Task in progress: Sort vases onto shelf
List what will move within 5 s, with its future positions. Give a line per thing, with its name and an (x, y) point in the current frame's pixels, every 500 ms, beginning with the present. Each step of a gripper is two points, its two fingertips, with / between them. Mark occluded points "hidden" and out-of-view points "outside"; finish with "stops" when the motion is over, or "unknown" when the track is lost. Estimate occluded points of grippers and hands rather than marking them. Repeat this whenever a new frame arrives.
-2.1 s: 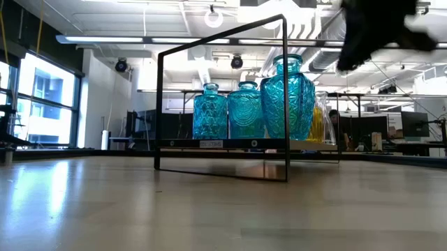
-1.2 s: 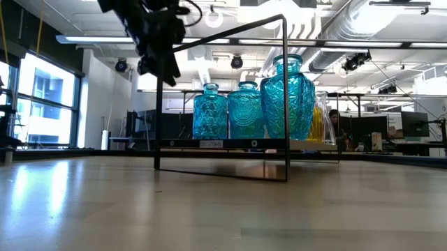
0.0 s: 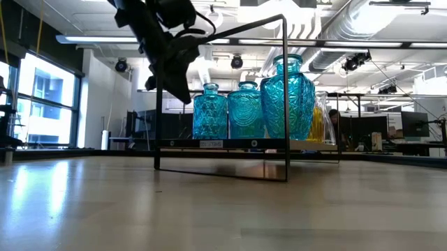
robot's left gripper: (189, 103)/(189, 103) (194, 99)/(194, 99) (202, 92)/(202, 92) (201, 91)/(201, 91) (193, 97)/(193, 97) (200, 119)/(200, 119) (208, 115)/(208, 115) (207, 115)/(207, 115) (187, 49)/(187, 49) outside outside

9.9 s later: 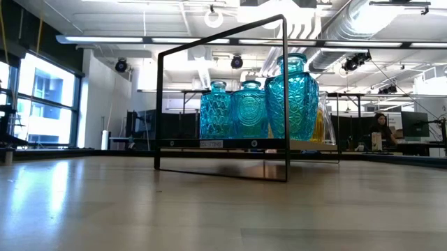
clear glass vase: hidden hidden hidden (312, 61) (311, 76) (312, 92) (310, 94) (306, 97) (301, 99) stops
robot's left gripper: outside outside (292, 28)/(293, 27) (292, 45)/(293, 44) (288, 59)/(289, 59) (291, 71)/(291, 71) (288, 73)/(288, 73) (286, 75)/(287, 74) (284, 76)/(285, 75) (292, 70)/(294, 67) (294, 68)/(297, 65)
robot's right gripper: outside outside outside (365, 46)/(365, 46) (359, 67)/(359, 67) (353, 80)/(353, 80) (336, 93)/(336, 93) (333, 105)/(333, 105) (318, 118)/(318, 118) (317, 117)/(317, 117) (315, 115)/(315, 115)

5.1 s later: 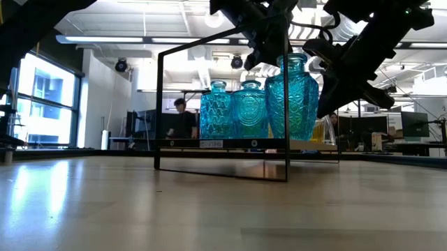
clear glass vase: (300, 98) (300, 103) (301, 105) stops
robot's left gripper: (295, 68)/(297, 65) (295, 74)/(297, 71) (293, 75)/(295, 72) (294, 75)/(298, 70) (294, 76)/(298, 70) (298, 73)/(303, 68) (294, 69)/(299, 63) (293, 49)/(297, 43) (271, 2)/outside outside outside
robot's right gripper: (315, 115)/(315, 115) (315, 116)/(315, 116) (315, 116)/(315, 116) (314, 115)/(314, 115) (314, 114)/(314, 114) (314, 114)/(314, 114) (314, 114)/(314, 114) (315, 114)/(315, 114) (332, 110)/(332, 110) (328, 116)/(328, 116) (318, 109)/(318, 109)

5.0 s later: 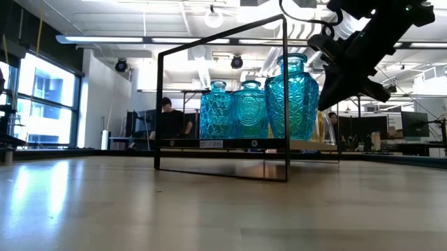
robot's left gripper: outside outside outside outside outside outside outside (77, 9)/outside (85, 5)/outside outside outside
robot's right gripper: (318, 109)/(318, 109) (313, 106)/(313, 106) (306, 100)/(306, 100) (306, 78)/(306, 78) outside outside outside outside outside outside outside

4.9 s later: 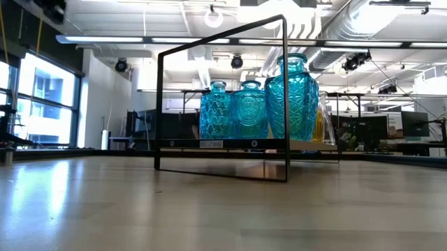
robot's left gripper: outside (80, 13)/(69, 2) (90, 47)/(79, 37) (89, 53)/(78, 44) (89, 52)/(77, 43) (94, 76)/(83, 69) (124, 89)/(121, 85) (124, 76)/(121, 72) (123, 74)/(122, 68) stops
robot's right gripper: outside outside outside outside outside (438, 22)/(438, 22) (410, 31)/(410, 31) stops

